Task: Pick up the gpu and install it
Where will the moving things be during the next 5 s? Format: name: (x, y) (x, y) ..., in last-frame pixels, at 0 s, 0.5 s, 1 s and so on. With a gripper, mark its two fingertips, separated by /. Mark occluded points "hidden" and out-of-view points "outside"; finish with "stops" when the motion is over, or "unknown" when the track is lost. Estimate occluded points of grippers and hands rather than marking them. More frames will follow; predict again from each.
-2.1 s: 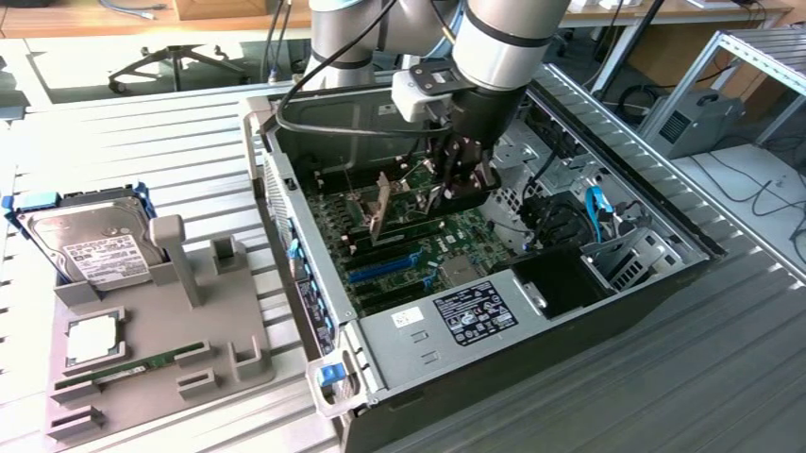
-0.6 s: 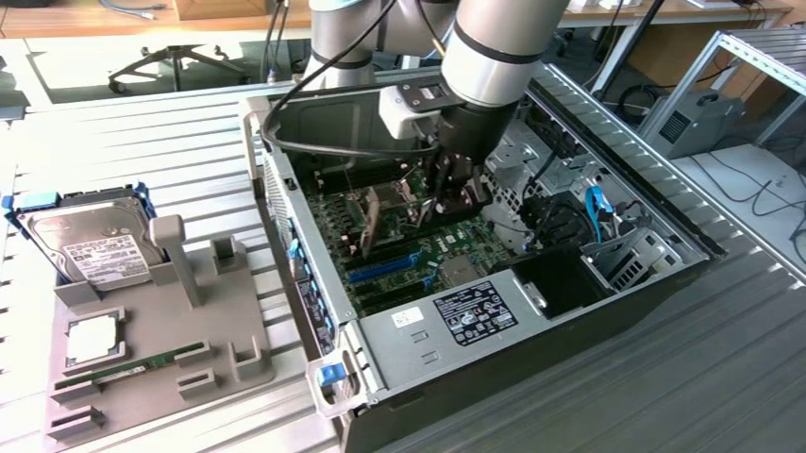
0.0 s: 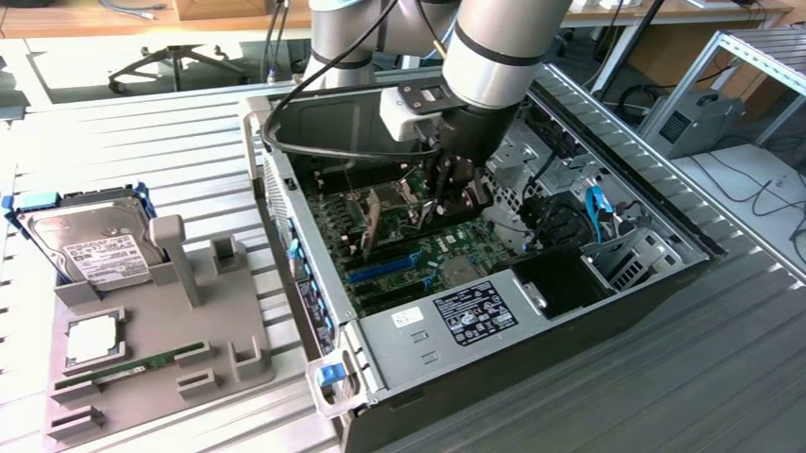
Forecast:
black graphics card with metal bracket: (428, 219) (429, 222) (429, 223) (429, 223) (429, 224) (429, 226) (429, 227) (427, 229) (421, 231) (414, 234) (411, 237)
gripper: (429, 206)/(435, 217) (430, 209)/(436, 219) (430, 210)/(436, 220) (430, 210)/(436, 221) (430, 210)/(436, 221) (431, 211)/(437, 221) (431, 212)/(436, 223) (431, 217)/(437, 228) (421, 221)/(426, 231) (416, 224)/(421, 234) (413, 226)/(418, 236)

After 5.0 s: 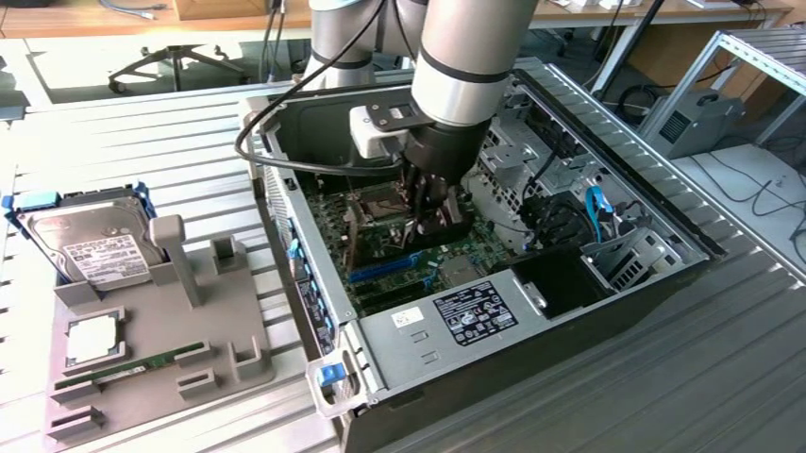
black graphics card with metal bracket: (411, 237) (407, 237) (401, 239) (397, 240) (395, 241) (393, 242) (391, 242) (389, 243) (387, 243) stops
gripper: (413, 226)/(418, 236) (410, 227)/(415, 238) (404, 229)/(409, 240) (400, 231)/(405, 241) (402, 236)/(408, 246) (400, 233)/(405, 244) (394, 235)/(399, 245) (391, 235)/(396, 246) stops

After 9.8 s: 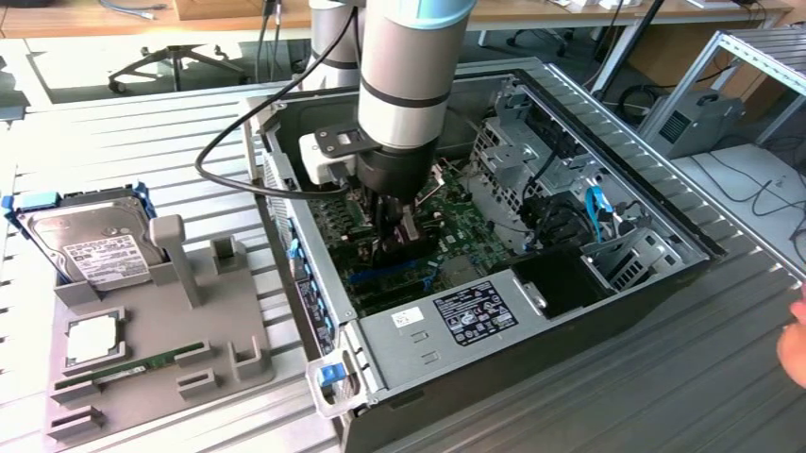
gripper: (378, 245)/(383, 255) (378, 246)/(383, 256) (378, 247)/(383, 257) (377, 247)/(383, 257) (377, 248)/(382, 259) (377, 249)/(382, 259) (376, 247)/(383, 261) (375, 244)/(385, 262) (376, 238)/(385, 257) (378, 228)/(387, 247) (379, 220)/(389, 239)

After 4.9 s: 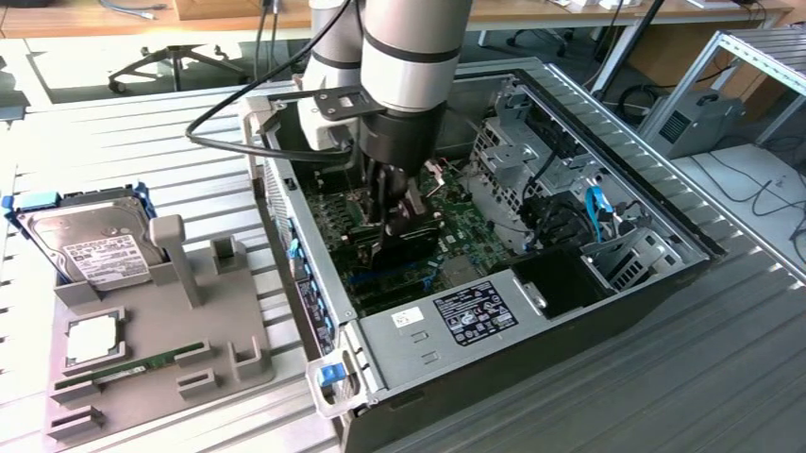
gripper: (379, 221)/(389, 240) (379, 218)/(390, 237) (389, 223)/(393, 229) (407, 221)/(407, 222) (424, 217)/(425, 217) (429, 216)/(429, 216) (429, 216)/(429, 216) (424, 218)/(424, 218) (413, 221)/(413, 222) (407, 221)/(407, 222) (395, 225)/(395, 226)

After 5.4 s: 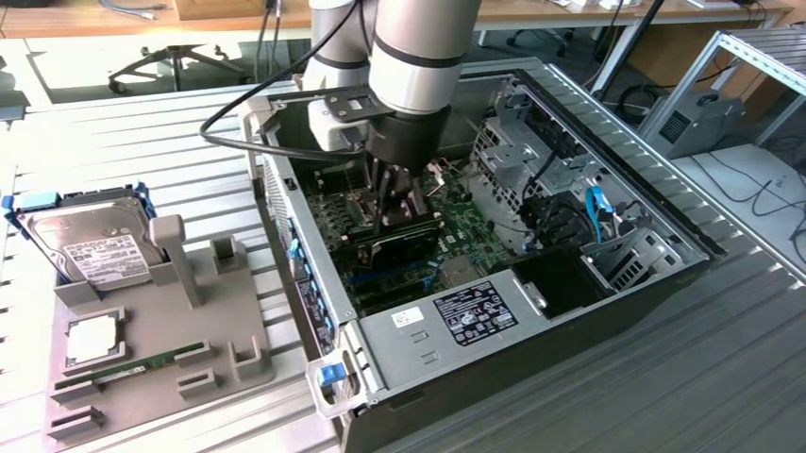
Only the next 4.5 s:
gripper: (386, 229)/(386, 229) (374, 234)/(374, 234) (371, 238)/(371, 238) (369, 240)/(369, 241) (367, 242)/(367, 242) (366, 243)/(366, 243) (365, 244)/(366, 244) (365, 244)/(366, 244) (366, 238)/(366, 238) (367, 231)/(368, 231)

